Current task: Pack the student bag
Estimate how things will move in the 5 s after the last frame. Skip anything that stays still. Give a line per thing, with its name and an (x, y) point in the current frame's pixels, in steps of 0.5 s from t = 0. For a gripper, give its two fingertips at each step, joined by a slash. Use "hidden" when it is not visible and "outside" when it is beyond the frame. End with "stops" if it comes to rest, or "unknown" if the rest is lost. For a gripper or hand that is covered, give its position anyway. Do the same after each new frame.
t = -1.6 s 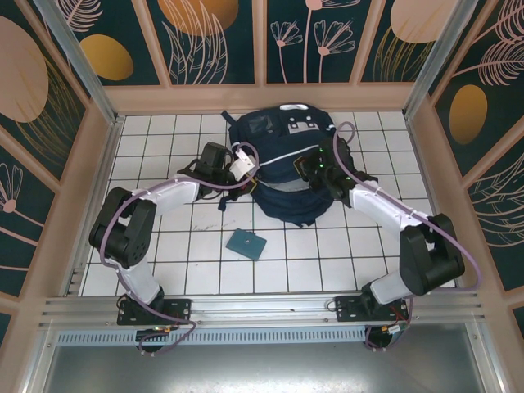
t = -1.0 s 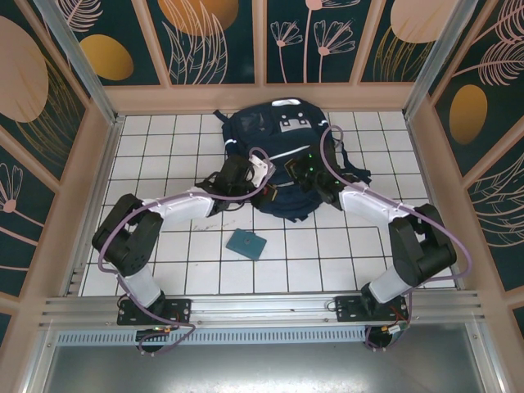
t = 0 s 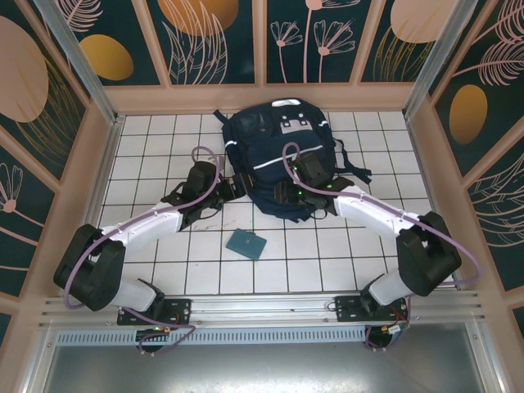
navy blue backpack: (279, 159) (279, 159) (279, 159) (279, 160) (279, 160) (279, 160) (279, 161) (278, 162) (268, 164) (255, 166) (251, 165)
left gripper: (250, 176)/(253, 187) (251, 172)/(256, 184) (253, 170)/(258, 180) (257, 171)/(261, 179) (258, 172)/(261, 179) (256, 170)/(260, 177) (258, 174)/(262, 180) (256, 176)/(260, 182) (231, 175)/(235, 180) (214, 175)/(218, 181) (206, 170)/(210, 175)
right gripper: (277, 186)/(276, 201) (275, 189)/(277, 203) (276, 192)/(279, 204) (278, 193)/(281, 204) (278, 194)/(281, 204) (278, 195)/(281, 205) (279, 196)/(282, 206) (282, 196)/(285, 206) (298, 188)/(301, 199) (308, 172)/(309, 182) (277, 184)/(283, 195)

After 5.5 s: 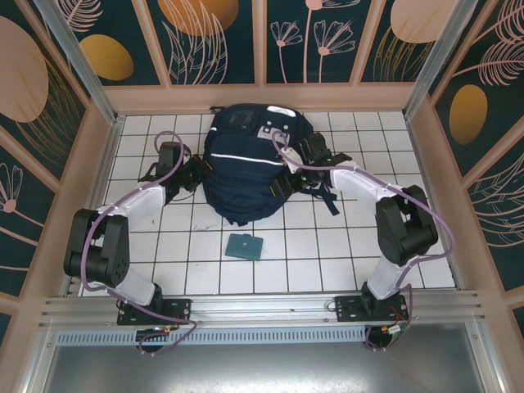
left gripper: (209, 165)/(212, 170) (209, 163)/(213, 169) (209, 164)/(213, 170) (209, 165)/(212, 171) (214, 159)/(217, 168) (218, 152)/(222, 165) (223, 155)/(226, 169) (225, 159)/(228, 173) stops
right gripper: (272, 187)/(278, 197) (279, 192)/(286, 202) (288, 183)/(293, 193) (296, 165)/(300, 174) (290, 158)/(293, 169) (284, 152)/(286, 165) (271, 152)/(272, 166) (260, 153)/(263, 167) (261, 160)/(265, 172) (270, 174)/(274, 186) (273, 179)/(278, 192)

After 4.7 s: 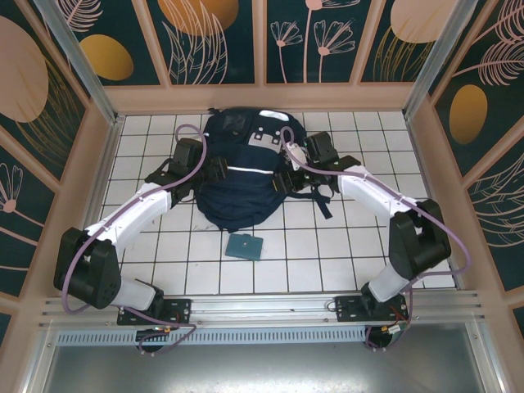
navy blue backpack: (248, 167) (248, 167) (248, 167) (248, 166) (258, 172) (261, 174) (262, 174) (263, 174) (263, 174) (264, 174) (267, 170)
left gripper: (224, 160)/(228, 174) (224, 160)/(228, 174) (210, 163)/(215, 174) (215, 165)/(221, 176) (217, 164)/(222, 174) (230, 176)/(232, 188) (246, 191)/(243, 206) (251, 200)/(246, 214) (248, 204)/(243, 217) (245, 205)/(240, 216) (239, 188)/(237, 201)
right gripper: (273, 179)/(278, 192) (273, 179)/(278, 192) (276, 178)/(282, 188) (269, 195)/(276, 207) (239, 204)/(245, 217) (248, 199)/(254, 211) (265, 190)/(272, 201) (273, 186)/(279, 196) (274, 186)/(280, 195) (276, 184)/(281, 193) (283, 172)/(285, 182)

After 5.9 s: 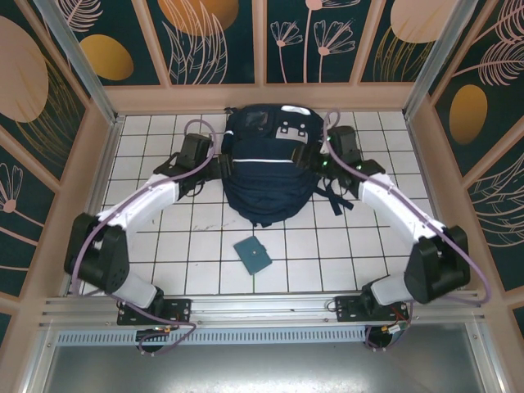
teal wallet: (253, 255) (253, 255) (253, 255) (254, 254) (253, 234) (254, 196) (276, 179) (313, 172) (321, 173) (308, 180) (296, 182)
left gripper: (228, 157)/(231, 174) (228, 200)/(233, 213) (235, 232)/(236, 244) (245, 242)/(241, 254) (240, 225)/(240, 232) (239, 186)/(242, 193) (256, 172)/(257, 180) (280, 172)/(276, 185) (286, 170)/(280, 183) (281, 166)/(275, 177) (277, 164)/(271, 173)
right gripper: (296, 151)/(293, 162) (269, 206)/(270, 217) (254, 239)/(256, 251) (255, 240)/(256, 250) (258, 223)/(259, 231) (263, 193)/(263, 199) (279, 182)/(278, 188) (314, 173)/(312, 179) (322, 174)/(319, 180) (310, 180)/(308, 187) (300, 182)/(297, 189)

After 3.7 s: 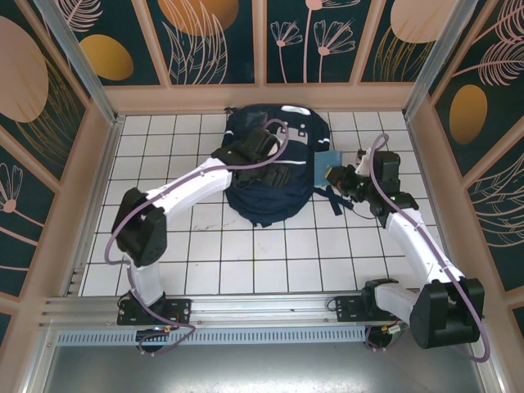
navy blue backpack: (273, 163) (273, 163) (273, 163) (273, 163) (274, 161) (277, 163) (280, 168) (284, 171) (286, 173) stops
teal wallet: (328, 169) (316, 176) (303, 183) (292, 176) (287, 164) (285, 162) (283, 162) (282, 163) hidden hidden hidden
left gripper: (289, 172)/(283, 187) (284, 169)/(278, 181) (279, 165)/(273, 174) (276, 166)/(270, 174) (276, 166)/(270, 175) (277, 164)/(272, 172) (279, 162)/(273, 169) (277, 161)/(271, 169) (271, 160)/(265, 172) (265, 160)/(260, 174) (260, 165)/(255, 178)
right gripper: (328, 170)/(326, 176) (317, 176)/(315, 183) (306, 183)/(303, 190) (296, 176)/(294, 182) (294, 165)/(293, 172) (293, 165)/(294, 172) (292, 167)/(293, 176) (296, 168)/(297, 177) (309, 167)/(308, 175) (321, 165)/(319, 174) (320, 163)/(319, 171)

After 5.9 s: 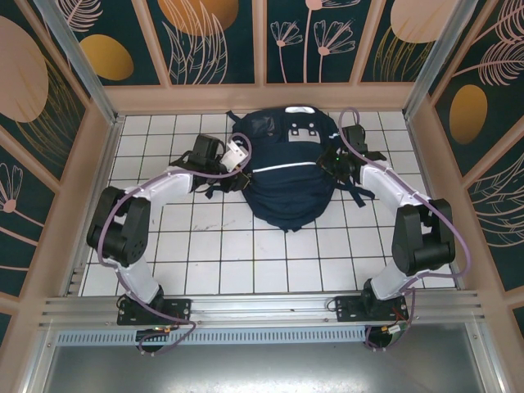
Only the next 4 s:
left gripper: (250, 176)/(246, 184) (251, 176)/(247, 184) (249, 177)/(246, 185) (249, 181)/(246, 189) (251, 175)/(248, 182) (252, 174)/(249, 181) (247, 174)/(245, 183) (249, 180)/(246, 188) (257, 191)/(253, 200)
right gripper: (319, 159)/(319, 166) (319, 159)/(319, 166) (319, 159)/(319, 166) (319, 159)/(319, 166) (319, 159)/(319, 166) (319, 159)/(319, 166) (319, 170)/(318, 178) (312, 186)/(309, 193) (309, 188)/(307, 194)

